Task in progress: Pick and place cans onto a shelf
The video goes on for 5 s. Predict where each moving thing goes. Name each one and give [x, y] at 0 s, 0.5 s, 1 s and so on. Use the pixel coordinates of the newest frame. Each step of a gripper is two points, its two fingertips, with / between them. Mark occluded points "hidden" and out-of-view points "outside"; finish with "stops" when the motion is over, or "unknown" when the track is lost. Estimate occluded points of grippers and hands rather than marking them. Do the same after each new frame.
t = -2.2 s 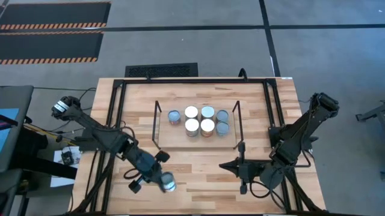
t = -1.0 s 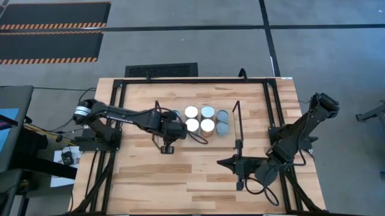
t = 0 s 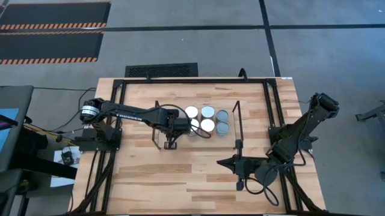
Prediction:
robot's left gripper: [176, 132]/[176, 133] [175, 131]/[175, 131] [174, 130]/[174, 131] [172, 129]/[172, 130] [172, 129]/[172, 130] [173, 128]/[173, 129] [173, 123]/[173, 127] [165, 130]/[165, 132] [156, 137]/[156, 137] [148, 126]/[148, 126] [151, 123]/[151, 123]
robot's right gripper: [218, 163]/[218, 163] [218, 163]/[218, 163] [218, 163]/[218, 163] [218, 163]/[218, 163] [218, 163]/[218, 163] [217, 163]/[217, 163] [217, 163]/[217, 163] [218, 164]/[218, 163] [216, 154]/[216, 153] [232, 125]/[232, 125] [246, 117]/[246, 117]

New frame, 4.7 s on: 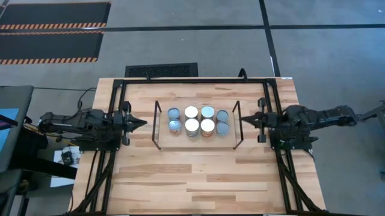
robot's right gripper: [239, 120]/[239, 120] [249, 116]/[249, 116] [248, 116]/[248, 116] [245, 115]/[245, 115] [241, 116]/[241, 116] [242, 112]/[242, 111] stops

